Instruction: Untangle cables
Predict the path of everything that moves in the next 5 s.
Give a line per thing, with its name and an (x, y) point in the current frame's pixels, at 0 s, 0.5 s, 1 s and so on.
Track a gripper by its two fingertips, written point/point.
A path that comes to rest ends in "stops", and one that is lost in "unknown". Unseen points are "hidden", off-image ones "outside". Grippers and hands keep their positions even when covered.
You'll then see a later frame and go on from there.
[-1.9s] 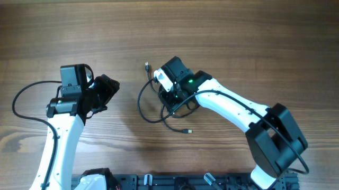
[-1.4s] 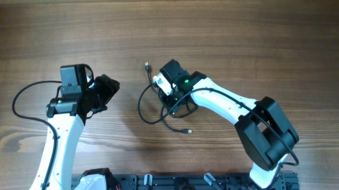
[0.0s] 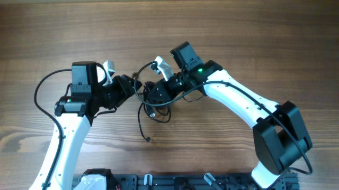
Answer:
tangled black cables: (154, 102) (154, 99) (158, 97) (160, 99) (158, 96) (156, 94) (156, 94) (156, 93) (155, 90) (162, 86) (182, 82)
robot's left gripper: (133, 91)/(141, 84) (140, 97)/(147, 92) (140, 96)/(148, 90) (143, 96)/(149, 91) (145, 88)/(145, 88) (126, 90)/(126, 90) (124, 103)/(124, 102) (137, 102)/(143, 99) (134, 94)/(143, 89) (132, 86)/(143, 81) (127, 82)/(139, 77)
robot's right gripper: (150, 97)/(150, 96) (149, 93)/(149, 93) (153, 90)/(154, 89) (153, 90)/(154, 90) (153, 90)/(153, 90) (155, 88)/(156, 88) (152, 89)/(153, 88) (151, 85)/(151, 85) (151, 81)/(151, 80) (158, 79)/(158, 79) (183, 71)/(184, 71)

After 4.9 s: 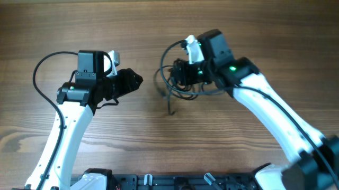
tangled black cables: (178, 82) (200, 83) (192, 92) (176, 102) (176, 102) (176, 102) (175, 101) (175, 99) (174, 92) (174, 87) (174, 84)
robot's left gripper: (130, 84)/(141, 79) (116, 83)/(128, 75) (116, 85)/(128, 78) (128, 87)/(141, 81) (147, 100)/(157, 97) (150, 98)/(160, 95) (150, 95)/(160, 93) (157, 92)/(161, 92) (161, 86)/(161, 86) (162, 82)/(162, 81) (163, 75)/(163, 75)
robot's right gripper: (175, 74)/(176, 73) (203, 69)/(204, 69) (156, 95)/(169, 90) (172, 69)/(193, 66) (178, 71)/(199, 69) (178, 71)/(199, 69) (178, 71)/(199, 69) (178, 72)/(200, 70) (175, 74)/(193, 71) (169, 76)/(177, 76) (166, 79)/(174, 79)

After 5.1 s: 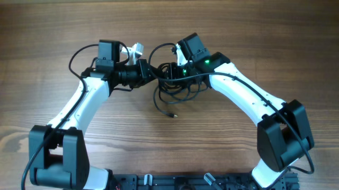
tangled black cables: (174, 83) (170, 78) (167, 76) (173, 70) (170, 83) (164, 97) (161, 103) (162, 94) (161, 80) stops
robot's left gripper: (161, 74)/(162, 73) (154, 74)/(154, 74) (148, 73)/(148, 73) (160, 61)/(160, 61) (157, 74)/(157, 74) (148, 88)/(148, 88) (149, 95)/(149, 95) (150, 90)/(150, 90) (150, 71)/(150, 71) (147, 74)/(147, 73) (149, 74)/(149, 74)
robot's right gripper: (164, 78)/(172, 78) (171, 68)/(171, 68) (195, 56)/(199, 56) (189, 63)/(202, 62) (185, 71)/(198, 65) (175, 86)/(184, 76) (169, 78)/(179, 74) (155, 85)/(162, 85) (159, 75)/(164, 76) (160, 63)/(166, 65) (165, 63)/(169, 65)

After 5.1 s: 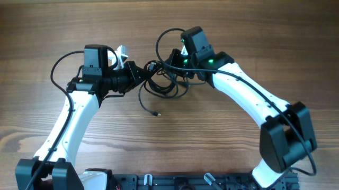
tangled black cables: (163, 82) (162, 83) (162, 83) (162, 83) (164, 91) (165, 95) (165, 95) (165, 95) (163, 90) (165, 89) (166, 86)
robot's left gripper: (149, 74)/(149, 74) (149, 75)/(150, 75) (149, 75)/(150, 75) (150, 75)/(150, 75) (153, 82)/(153, 82) (151, 95)/(151, 95) (150, 95)/(150, 95) (151, 96)/(152, 96) (153, 96)/(153, 95) (153, 94)/(154, 94) (150, 87)/(151, 87)
robot's right gripper: (165, 64)/(169, 66) (166, 66)/(167, 66) (165, 67)/(165, 67) (164, 68)/(171, 70) (166, 73)/(170, 74) (167, 77)/(171, 79) (165, 78)/(171, 80) (165, 72)/(169, 74) (165, 60)/(166, 60) (187, 35)/(187, 36) (204, 56)/(206, 57)

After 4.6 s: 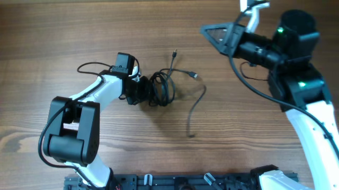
tangled black cables: (167, 89) (166, 85) (166, 80) (165, 76) (165, 83) (169, 86) (176, 86) (188, 86) (191, 86) stops
robot's left gripper: (153, 96)/(153, 96) (149, 77)/(149, 77) (146, 63)/(146, 63) (150, 60)/(150, 60) (151, 61)/(151, 61) (132, 74)/(139, 70) (145, 76)/(154, 73) (156, 82)/(165, 79) (171, 80)/(186, 79) (182, 74)/(200, 75) (183, 73)/(199, 73)
robot's right gripper: (202, 30)/(202, 30) (204, 56)/(208, 57) (198, 59)/(208, 59) (168, 80)/(178, 69) (163, 83)/(164, 81) (171, 70)/(172, 70) (173, 71)/(179, 68) (185, 64)/(195, 65) (198, 59)/(214, 62) (199, 59)/(217, 61) (222, 50)/(238, 54)

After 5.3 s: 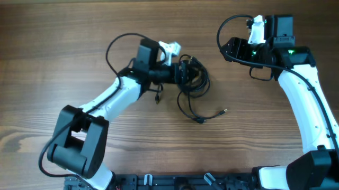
tangled black cables: (191, 86) (191, 83) (190, 79) (175, 73) (162, 67) (157, 65) (164, 72) (169, 83) (168, 88) (166, 93) (166, 93)
robot's left gripper: (183, 72)/(197, 72) (188, 71)/(188, 71) (180, 46)/(180, 46) (158, 28)/(158, 28) (155, 21)/(155, 21) (152, 18)/(152, 18) (122, 34)/(122, 34) (138, 65)/(138, 65) (137, 72)/(138, 72) (129, 78)/(129, 78) (132, 93)/(132, 93)
robot's right gripper: (221, 50)/(238, 54) (221, 51)/(238, 55) (210, 52)/(225, 52) (189, 58)/(202, 52) (170, 67)/(180, 62) (173, 67)/(177, 65) (192, 74)/(192, 74) (199, 70)/(199, 70) (193, 70)/(197, 70) (180, 67)/(190, 66) (172, 75)/(179, 71)

